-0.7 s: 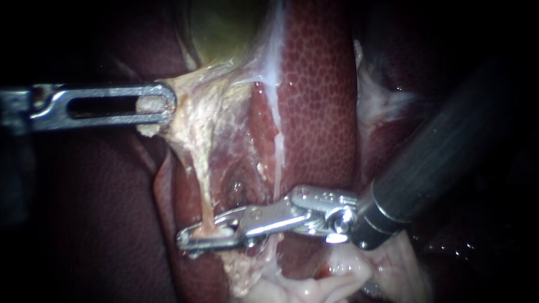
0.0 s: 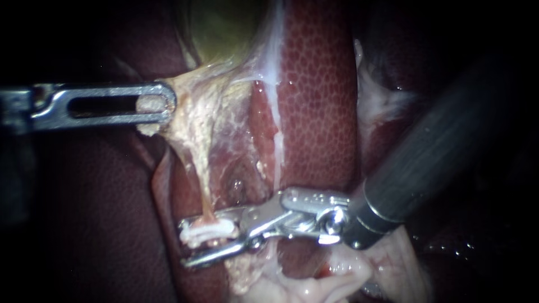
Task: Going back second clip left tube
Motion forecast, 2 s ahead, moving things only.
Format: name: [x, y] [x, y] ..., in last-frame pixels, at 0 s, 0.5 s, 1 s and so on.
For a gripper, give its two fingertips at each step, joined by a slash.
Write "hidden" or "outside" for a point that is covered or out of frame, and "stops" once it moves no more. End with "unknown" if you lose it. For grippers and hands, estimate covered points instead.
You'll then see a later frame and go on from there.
white surgical clip: [208, 230] [214, 223] [216, 225] [218, 224] [220, 222]
right gripper: [181, 224]/[184, 263] [204, 194]/[207, 242] [265, 165]/[267, 216] [321, 140]/[329, 193] [330, 136]/[339, 190]

